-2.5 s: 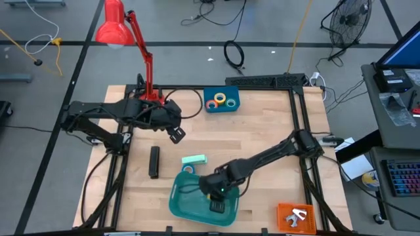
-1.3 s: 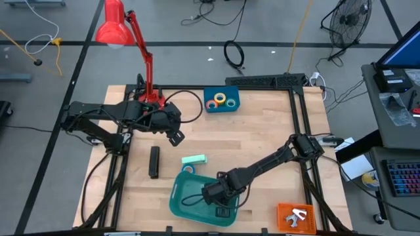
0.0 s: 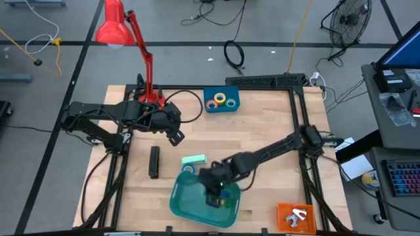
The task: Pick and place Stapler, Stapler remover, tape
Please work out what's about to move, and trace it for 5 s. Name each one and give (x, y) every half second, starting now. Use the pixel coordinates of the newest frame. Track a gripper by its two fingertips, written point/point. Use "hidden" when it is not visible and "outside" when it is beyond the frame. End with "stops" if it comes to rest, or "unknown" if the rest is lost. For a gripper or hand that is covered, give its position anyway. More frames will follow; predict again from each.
robot's left gripper: (177, 122)/(178, 123) (178, 122)/(179, 124) (186, 115)/(188, 116) (190, 109)/(190, 110) (185, 111)/(186, 112) (174, 146)/(175, 148) (194, 146)/(194, 148) (192, 149)/(194, 158) (196, 154)/(198, 161) (192, 156)/(193, 163) (192, 153)/(193, 157)
robot's right gripper: (207, 195)/(208, 190) (200, 164)/(202, 159) (216, 130)/(218, 126) (225, 117)/(227, 112) (224, 138)/(225, 135) (224, 138)/(225, 135) (221, 142)/(222, 139) (220, 142)/(221, 140) (221, 143)/(223, 141) stops

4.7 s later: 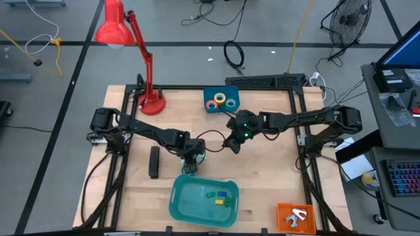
mint green stapler: (193, 159) (196, 150) (198, 160) (196, 187) (192, 194) stops
robot's left gripper: (192, 156)/(194, 163) (192, 150)/(193, 154) (196, 163)/(196, 167) (201, 196)/(200, 201) (192, 194)/(192, 199) (192, 193)/(192, 198) (191, 192)/(192, 197) (189, 193)/(190, 199) (197, 192)/(197, 199) (183, 173)/(186, 178) (152, 160)/(159, 161)
robot's right gripper: (222, 145)/(224, 143) (222, 145)/(223, 142) (222, 143)/(223, 141) (220, 139)/(222, 136) (216, 137)/(218, 134) (215, 136)/(217, 133) (215, 135)/(217, 133) (215, 133)/(216, 131) (214, 133)/(216, 130) (214, 135)/(216, 132) (215, 143)/(216, 140)

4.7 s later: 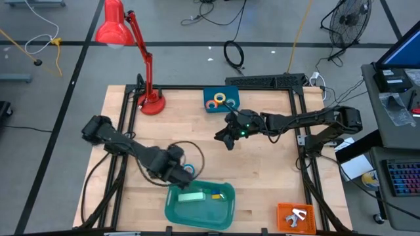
black stapler: (154, 162) hidden (154, 162) (154, 162) (156, 160) (170, 166) (192, 177) (201, 189) (202, 200) (204, 210) (208, 211)
robot's left gripper: (169, 163)/(174, 167) (148, 163)/(155, 164) (144, 160)/(158, 162) (148, 161)/(160, 163) (151, 162)/(156, 163) (164, 148)/(169, 151) (187, 164)/(189, 170) (195, 180)/(194, 187) (195, 195)/(193, 202) (199, 203)/(197, 210) (202, 206)/(202, 213)
robot's right gripper: (214, 137)/(216, 134) (216, 149)/(217, 146) (217, 146)/(217, 144) (218, 145)/(218, 142) (218, 146)/(218, 143) (219, 148)/(219, 146) (216, 141)/(217, 139) (215, 134)/(216, 132) (215, 127)/(217, 125) (216, 120)/(218, 118) (216, 125)/(217, 123)

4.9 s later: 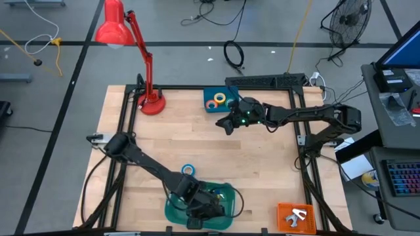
teal plastic bin: (200, 204) (200, 204) (200, 204) (200, 204) (200, 204) (200, 204) (200, 204) (200, 204) (198, 205) (195, 206) (187, 206)
mint green stapler: hidden (192, 197) (192, 197) (192, 197) (192, 197) (192, 197) (192, 197) (192, 197) (189, 199) (186, 201) (179, 203)
black stapler: (207, 212) (208, 207) (207, 207) (207, 207) (207, 207) (207, 207) (207, 207) (207, 207) (205, 207) (202, 208) (196, 207)
blue block: (215, 192) hidden hidden hidden hidden (214, 191) (214, 191) (214, 191) hidden hidden (197, 190)
robot's left gripper: (203, 208)/(202, 215) (204, 203)/(205, 210) (204, 204)/(204, 210) (208, 204)/(208, 206) (205, 177)/(205, 177) (196, 170)/(196, 173) (202, 171)/(202, 180) (204, 177)/(206, 186) (199, 176)/(201, 184) (185, 187)/(185, 188) (172, 188)/(172, 189)
robot's right gripper: (216, 123)/(218, 121) (215, 126)/(217, 124) (215, 127)/(217, 125) (216, 127)/(217, 125) (219, 137)/(220, 136) (224, 144)/(225, 143) (229, 145)/(229, 145) (233, 147)/(233, 146) (233, 151)/(233, 150) (233, 151)/(233, 151) (229, 149)/(229, 149)

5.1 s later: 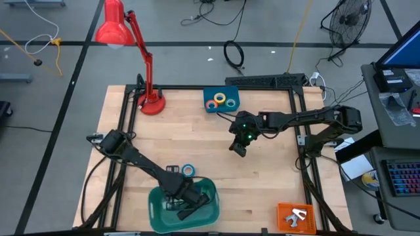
teal plastic bin: (184, 206) (164, 205) (165, 208) (156, 208) stops
mint green stapler: (176, 203) (156, 201) (159, 204) (152, 204) stops
black stapler: (193, 207) (176, 201) (178, 210) (168, 215) stops
yellow block: hidden (178, 189) (181, 199) (173, 206) stops
blue block: (197, 190) (177, 184) (181, 191) (176, 197) stops
robot's left gripper: (168, 189)/(168, 189) (149, 185)/(149, 186) (150, 188)/(150, 188) (145, 187)/(145, 187) (145, 186)/(145, 188) (145, 182)/(145, 188) (144, 182)/(145, 189) (166, 162)/(169, 167) (165, 133)/(168, 138) (162, 128)/(166, 133) (165, 139)/(168, 144)
robot's right gripper: (229, 149)/(229, 149) (229, 149)/(229, 149) (227, 148)/(227, 148) (226, 147)/(226, 147) (225, 145)/(225, 144) (225, 145)/(225, 145) (225, 145)/(225, 145) (225, 146)/(225, 146) (211, 145)/(211, 145) (197, 158)/(197, 158) (189, 167)/(192, 164)

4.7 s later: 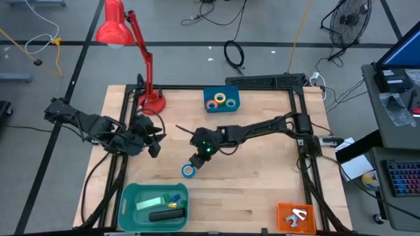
blue tape roll: (188, 170) (188, 170) (188, 170) (188, 170) (188, 170) (187, 170) (191, 160) (204, 136) (207, 105) (215, 86) (223, 84)
robot's left gripper: (163, 130)/(166, 135) (167, 141)/(170, 147) (167, 147)/(170, 153) (179, 159)/(182, 164) (184, 165)/(186, 171) (181, 160)/(183, 165) (186, 160)/(187, 162) (204, 132)/(205, 133) (207, 105)/(208, 105) (214, 83)/(215, 83) (220, 79)/(221, 79)
robot's right gripper: (192, 165)/(194, 164) (187, 168)/(189, 166) (196, 166)/(196, 166) (218, 144)/(218, 144) (236, 149)/(236, 149) (232, 147)/(232, 147) (231, 145)/(231, 145) (221, 135)/(221, 135) (224, 113)/(224, 113) (228, 98)/(228, 98) (228, 90)/(226, 91)

